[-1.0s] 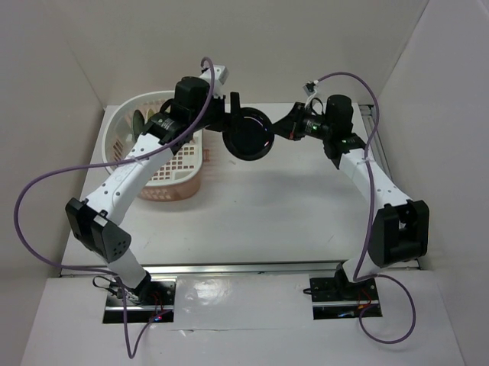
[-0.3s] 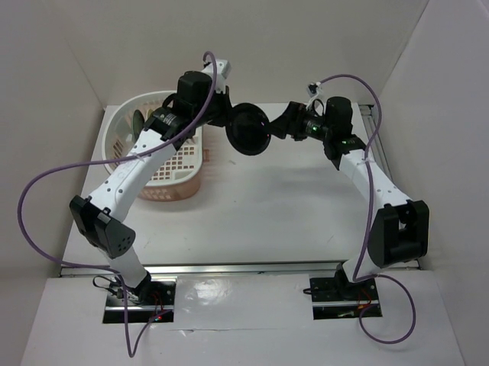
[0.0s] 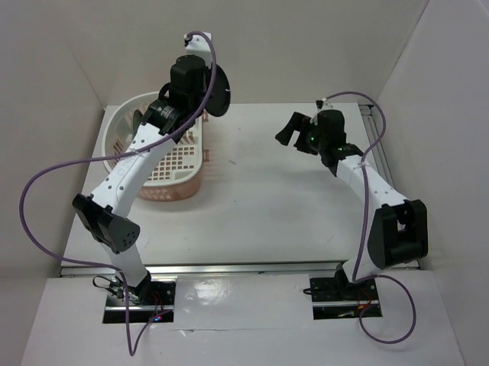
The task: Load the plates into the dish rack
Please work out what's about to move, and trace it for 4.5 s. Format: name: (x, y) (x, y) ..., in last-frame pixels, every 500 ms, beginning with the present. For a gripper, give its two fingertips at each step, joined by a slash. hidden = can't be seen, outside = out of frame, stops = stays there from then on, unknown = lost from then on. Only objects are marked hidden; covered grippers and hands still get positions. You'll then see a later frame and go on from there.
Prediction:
black plate: (216, 91) (197, 109) (186, 124) stops
robot's left gripper: (199, 76)/(199, 76) (167, 84)/(167, 84) (171, 98)/(171, 98) (173, 107)/(173, 107) (175, 112)/(175, 112) (168, 113)/(185, 118) (172, 104)/(195, 110) (169, 89)/(198, 94) (151, 139)/(182, 138) (129, 186)/(159, 185)
robot's right gripper: (277, 137)/(297, 143) (268, 162)/(290, 167) (267, 163)/(288, 169) (266, 163)/(287, 169) (264, 166)/(285, 172) (263, 166)/(283, 171) (261, 166)/(282, 171) (263, 155)/(284, 159) (266, 131)/(294, 128) (312, 170)/(343, 171)

